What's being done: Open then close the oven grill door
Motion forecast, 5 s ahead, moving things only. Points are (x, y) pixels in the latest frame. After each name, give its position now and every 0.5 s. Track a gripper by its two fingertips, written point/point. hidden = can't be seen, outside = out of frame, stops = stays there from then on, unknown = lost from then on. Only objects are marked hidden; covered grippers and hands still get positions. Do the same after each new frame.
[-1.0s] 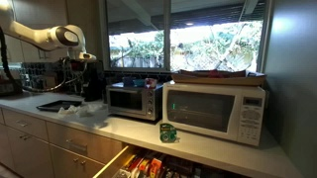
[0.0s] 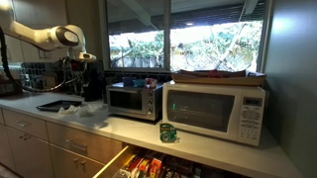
gripper: (86, 91)/(80, 91) (103, 86)/(100, 86) (111, 86)/(113, 83) (106, 83)/(110, 79) (109, 85)/(115, 80) (108, 93)/(114, 87) (111, 94)/(118, 86) (115, 97)/(122, 90) (115, 97)/(122, 89) (109, 101)/(117, 96) (99, 99)/(110, 95)

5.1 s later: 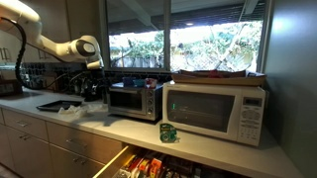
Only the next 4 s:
toaster oven glass door: (127, 101) (127, 101) (127, 101) (126, 101) (125, 102) (123, 105) (120, 109) (119, 113) (118, 117)
gripper: (98, 98)/(109, 94) (107, 92)/(114, 85) (112, 96)/(118, 88) (112, 98)/(118, 89) (109, 100)/(115, 92) (103, 107)/(110, 98) (96, 113)/(105, 104) (91, 114)/(102, 105) (82, 103)/(95, 98)

